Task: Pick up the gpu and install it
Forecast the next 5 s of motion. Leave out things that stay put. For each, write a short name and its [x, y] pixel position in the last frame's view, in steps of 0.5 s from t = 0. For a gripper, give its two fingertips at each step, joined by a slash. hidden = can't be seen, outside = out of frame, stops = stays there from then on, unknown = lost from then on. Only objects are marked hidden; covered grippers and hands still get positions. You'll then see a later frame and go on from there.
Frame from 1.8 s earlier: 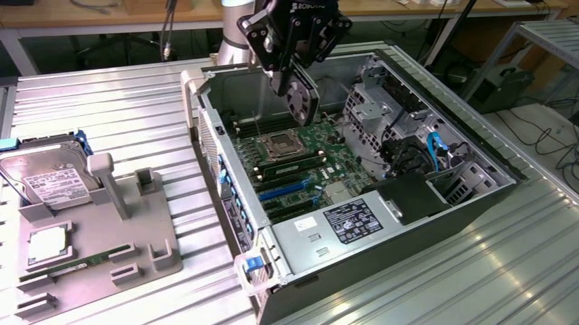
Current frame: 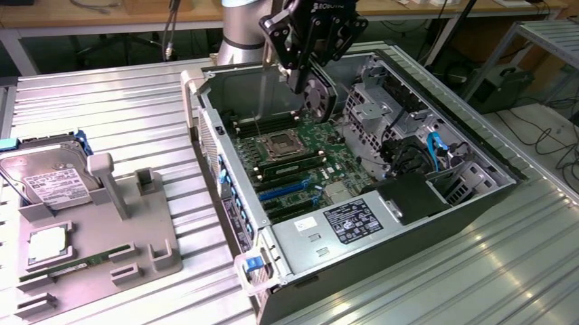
graphics card with fan: [305, 81] [310, 81] [316, 80] [320, 80] [326, 79] [334, 77] [343, 76] [350, 75] [355, 74] stops
gripper: [308, 86]/[297, 89] [312, 86]/[301, 88] [317, 85]/[306, 87] [322, 84]/[311, 87] [327, 84]/[316, 86] [334, 83]/[324, 85] [344, 82]/[334, 84] [351, 82]/[341, 84] [357, 81]/[347, 83] stops

